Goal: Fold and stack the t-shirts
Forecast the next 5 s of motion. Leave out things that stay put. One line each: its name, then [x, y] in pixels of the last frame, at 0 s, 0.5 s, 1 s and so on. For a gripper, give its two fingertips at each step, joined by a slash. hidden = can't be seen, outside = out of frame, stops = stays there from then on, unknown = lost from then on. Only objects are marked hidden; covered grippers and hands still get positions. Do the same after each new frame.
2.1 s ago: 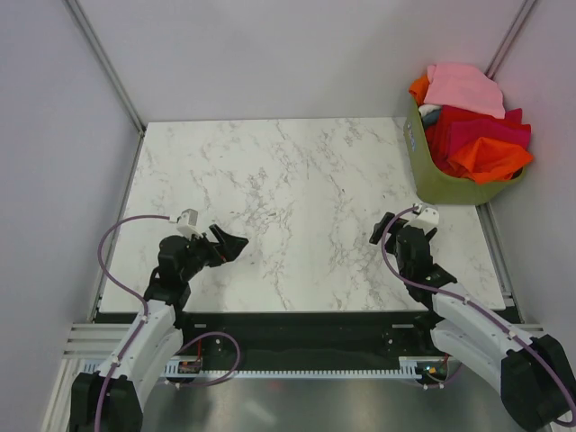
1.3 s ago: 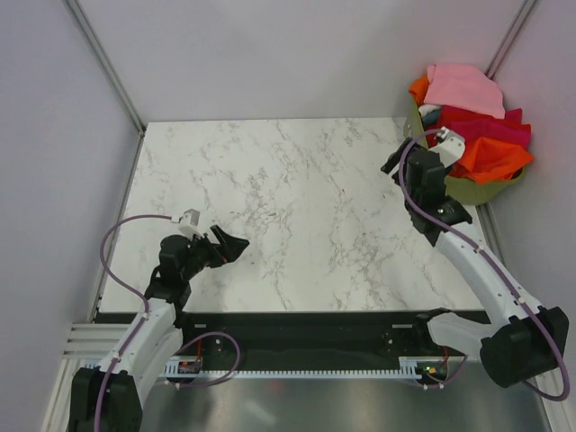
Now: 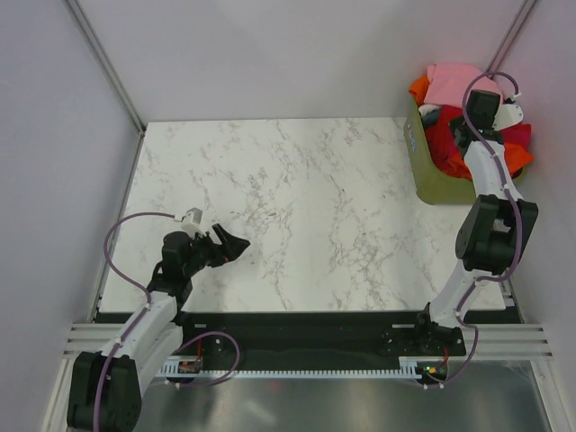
magenta t-shirt: [490, 135] [465, 125] [374, 115] [292, 241] [298, 269] [297, 269] [294, 269] [294, 269] [294, 269] [299, 266] [301, 266]
robot's left gripper: [230, 247]/[248, 242] [231, 247]/[248, 242] [230, 246]/[247, 241] [230, 245]/[247, 240] [230, 246]/[248, 241] [245, 250]/[262, 248] [247, 249]/[264, 248] [244, 245]/[261, 244] [242, 245]/[260, 244] [242, 247]/[259, 245] [242, 252]/[259, 248]
robot's right gripper: [459, 126]/[459, 126] [481, 88]/[481, 88] [368, 71]/[368, 71] [337, 170]/[351, 181] [317, 264]/[330, 263] [314, 291]/[326, 288] [299, 303]/[314, 295] [288, 310]/[299, 302] [295, 292]/[295, 292] [355, 236]/[355, 236] [371, 242]/[371, 242]

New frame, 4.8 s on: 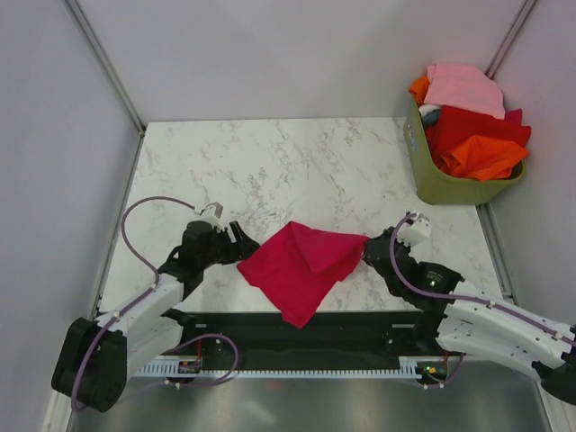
magenta t-shirt: [301, 266] [301, 266] [301, 263] [289, 193] [255, 189] [246, 221] [278, 190] [279, 224] [277, 245] stops
robot's left gripper: [240, 248]/[258, 244] [254, 253]/[257, 252] [258, 250]/[258, 250] [222, 160]/[222, 160] [206, 171]/[206, 171] [235, 159]/[235, 159] [319, 130]/[319, 130] [221, 150]/[221, 150] [210, 192]/[210, 192] [206, 199]/[206, 199] [207, 206]/[207, 206]
robot's right gripper: [366, 241]/[366, 241] [371, 242]/[371, 242] [371, 238]/[371, 238] [376, 171]/[378, 172] [357, 204]/[381, 212] [321, 238]/[343, 236] [347, 216]/[373, 220] [332, 228]/[357, 227] [328, 262]/[348, 258] [349, 274]/[365, 273] [348, 279]/[358, 279]

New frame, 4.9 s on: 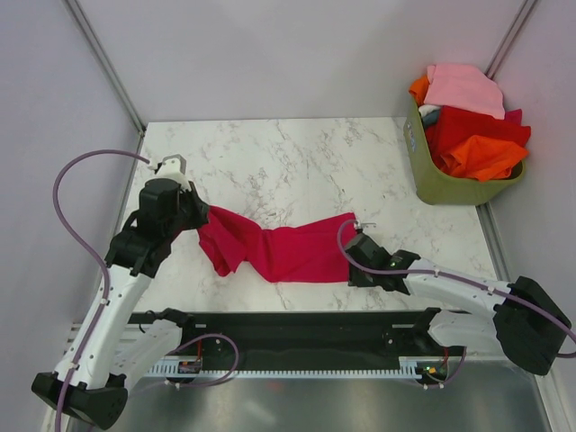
magenta t-shirt: [278, 247] [276, 240] [270, 241] [263, 251] [275, 231] [283, 215] [284, 213] [284, 213] [284, 213] [286, 208] [289, 203]
robot's left gripper: [207, 206]/[207, 206] [202, 211]/[202, 211] [166, 196]/[166, 196] [187, 178]/[187, 178] [212, 158]/[212, 158] [191, 156]/[217, 141] [193, 236]/[215, 221] [200, 258]/[217, 242] [202, 259]/[217, 243] [208, 238]/[220, 223] [217, 210]/[226, 197]
robot's right gripper: [348, 279]/[359, 279] [350, 261]/[350, 261] [392, 203]/[392, 203] [402, 201]/[402, 201] [383, 171]/[383, 171] [375, 158]/[391, 169] [395, 216]/[407, 225] [394, 225]/[405, 233] [402, 238]/[411, 245] [403, 231]/[403, 231] [399, 215]/[399, 215]

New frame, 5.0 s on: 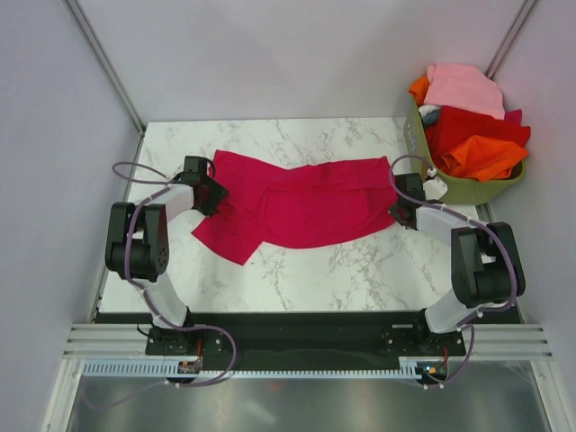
magenta t-shirt: [289, 203] [289, 207] [289, 208] [289, 208] [289, 208] [291, 207] [289, 197] [282, 185] [261, 194] [267, 233] [262, 133]
robot's left gripper: [217, 210]/[226, 197] [198, 247]/[211, 228] [190, 271]/[203, 254] [191, 278]/[199, 267] [193, 271]/[196, 267] [197, 253]/[197, 253] [192, 202]/[192, 202] [158, 114]/[158, 114] [16, 123]/[16, 123] [153, 87]/[153, 87] [145, 12]/[145, 12]
robot's right gripper: [399, 215]/[399, 215] [409, 224]/[409, 224] [406, 228]/[406, 228] [406, 229]/[406, 229] [406, 228]/[406, 228] [403, 223]/[403, 223] [397, 196]/[397, 196] [402, 134]/[402, 134] [492, 127]/[492, 127] [436, 132]/[436, 132] [414, 58]/[414, 58]

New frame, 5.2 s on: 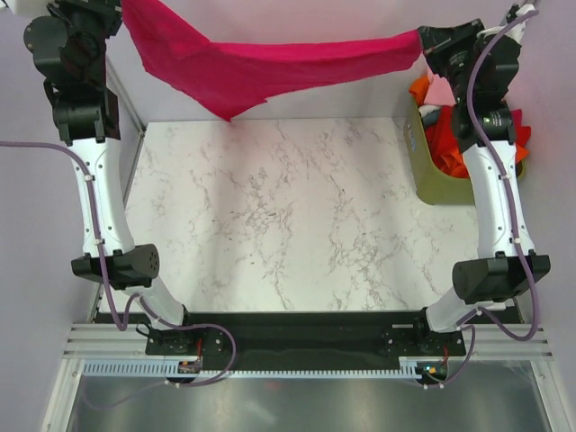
magenta t-shirt: [245, 60] [281, 137] [283, 163] [282, 190] [283, 195] [283, 189] [282, 184] [282, 180] stops
robot's left gripper: outside [183, 126]/[183, 126] [187, 182]/[187, 182] [175, 215]/[175, 215] [179, 225]/[179, 225] [174, 203]/[174, 203] [176, 180]/[176, 180] [177, 161]/[177, 161] [183, 160]/[183, 160] [184, 164]/[194, 138] [182, 207]/[189, 184]
robot's right gripper: [421, 30]/[421, 30] [379, 141]/[379, 141] [382, 191]/[382, 191] [389, 214]/[389, 214] [392, 229]/[392, 229] [389, 205]/[389, 205] [387, 190]/[387, 190] [385, 184]/[385, 184] [385, 178]/[385, 178] [379, 171]/[388, 180] [383, 194]/[389, 201]

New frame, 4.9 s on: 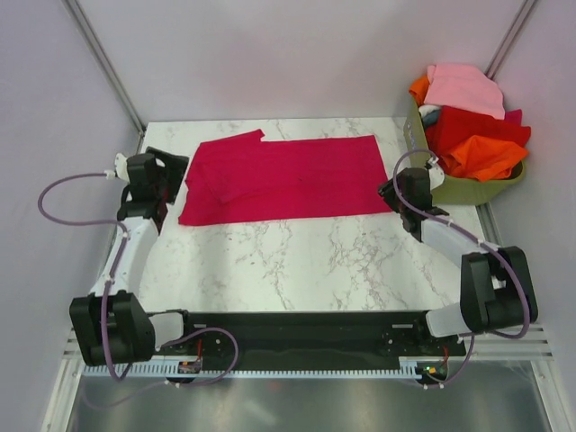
magenta t-shirt: [284, 178] [284, 178] [285, 179] [287, 181] [289, 183] [289, 183] [290, 179] [292, 192] [293, 200] [292, 198] [294, 215]
robot's left gripper: [177, 182]/[185, 158] [185, 224]/[191, 202] [185, 228]/[190, 207] [186, 230]/[190, 214] [190, 233]/[193, 220] [190, 221]/[190, 220] [188, 217]/[188, 217] [173, 184]/[173, 184] [185, 246]/[185, 246] [168, 187]/[168, 187] [182, 255]/[182, 255]
robot's right gripper: [380, 186]/[387, 193] [382, 206]/[387, 214] [386, 204]/[388, 208] [393, 212]/[393, 212] [394, 217]/[394, 217] [393, 219]/[393, 219] [395, 216]/[395, 216] [407, 183]/[407, 183] [404, 234]/[404, 234] [408, 210]/[408, 210] [409, 231]/[409, 231]

